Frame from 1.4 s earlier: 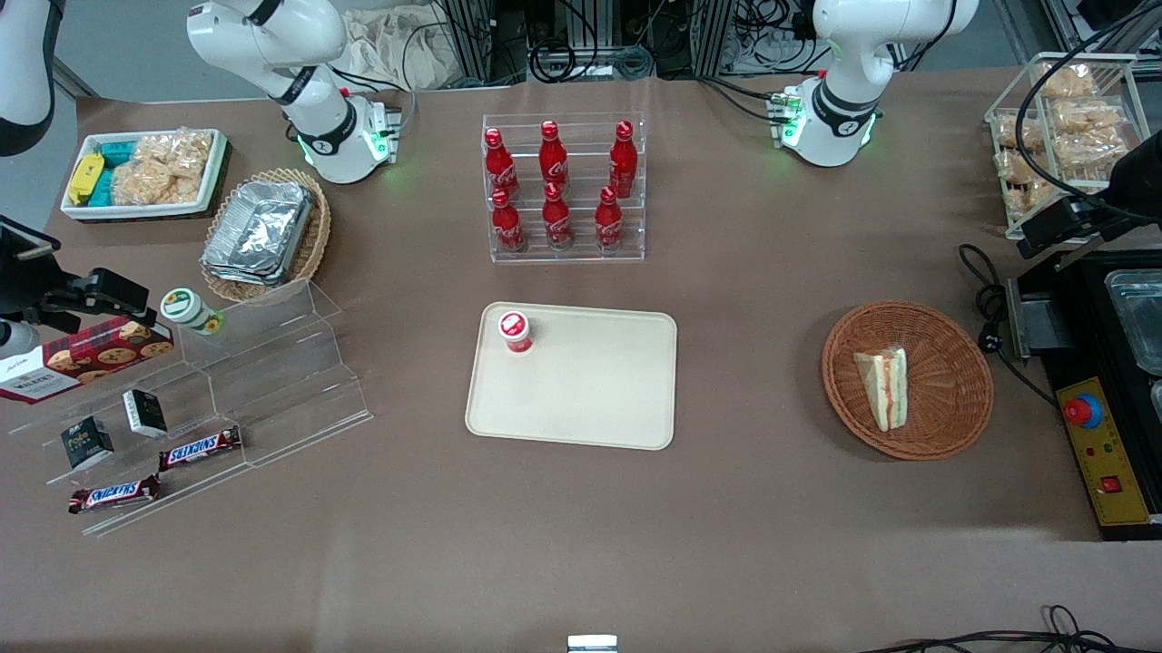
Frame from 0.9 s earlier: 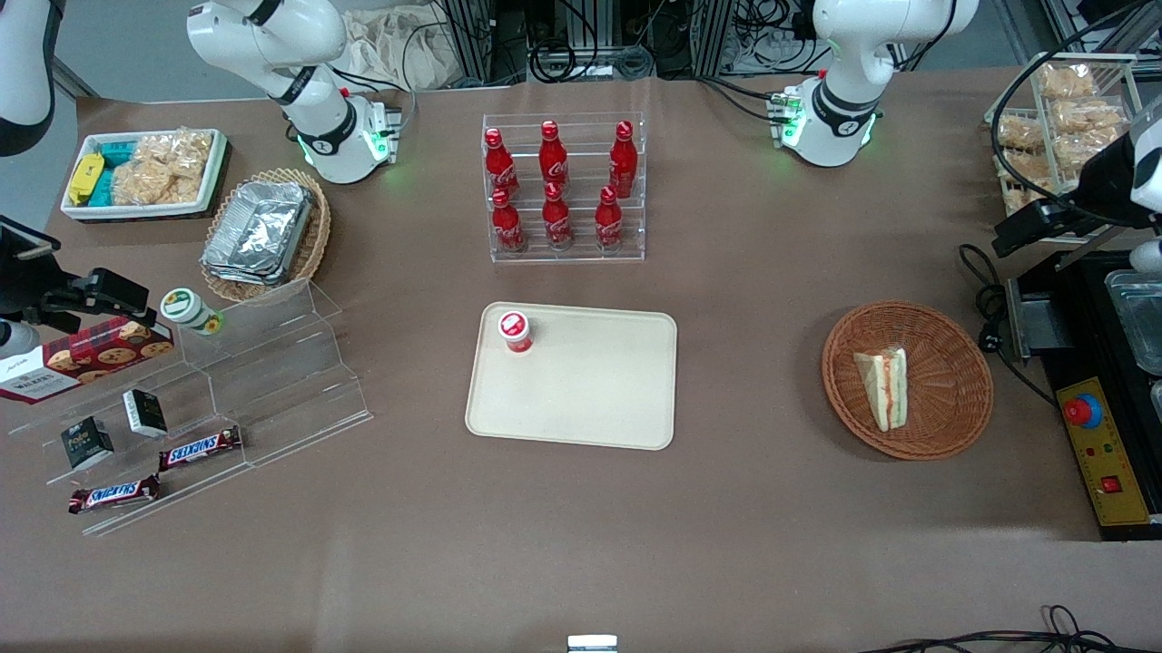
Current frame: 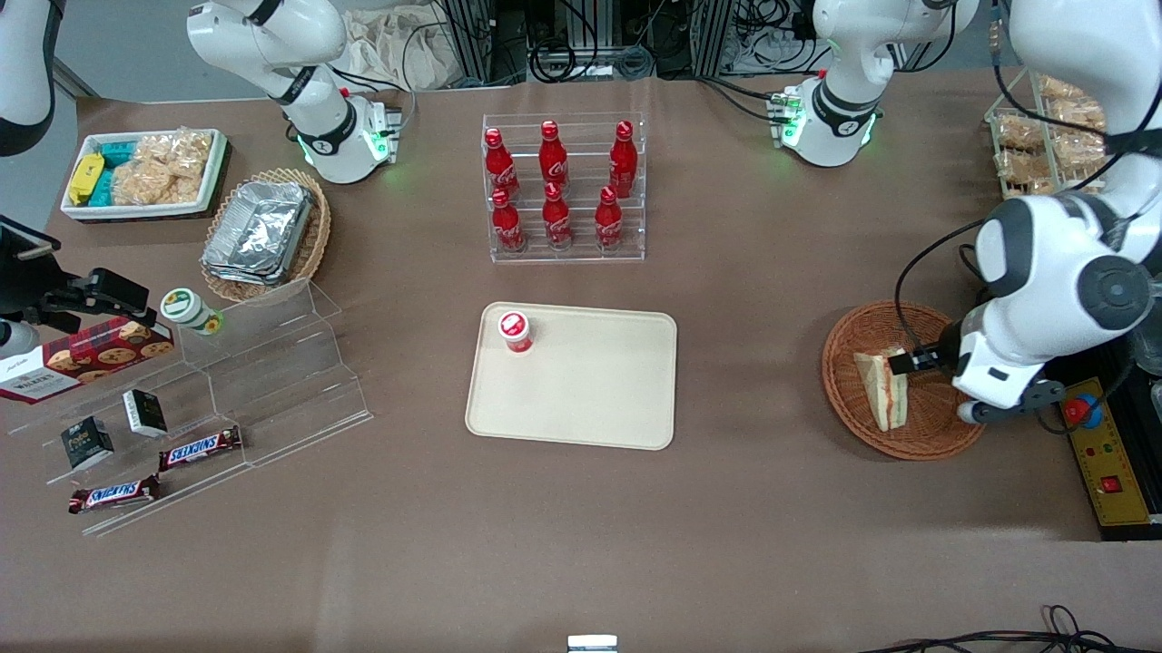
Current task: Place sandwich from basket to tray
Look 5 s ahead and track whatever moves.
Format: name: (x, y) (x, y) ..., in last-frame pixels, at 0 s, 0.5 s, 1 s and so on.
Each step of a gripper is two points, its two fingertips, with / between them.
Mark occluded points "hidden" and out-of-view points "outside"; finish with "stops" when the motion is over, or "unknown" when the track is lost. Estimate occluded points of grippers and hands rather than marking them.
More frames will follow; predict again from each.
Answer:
wrapped triangular sandwich: (882, 386) (882, 386) (886, 386) (847, 353) (806, 318) (775, 292) hidden hidden hidden (637, 390) (637, 390)
gripper: (900, 374)/(951, 357) (872, 387)/(918, 372) (882, 384)/(901, 378) (944, 349)/(959, 346) (910, 274)/(921, 271) (726, 293)/(736, 288) (662, 367)/(670, 363) (639, 386)/(646, 382) (626, 393)/(653, 378) (681, 395)/(727, 358) (808, 374)/(861, 337)

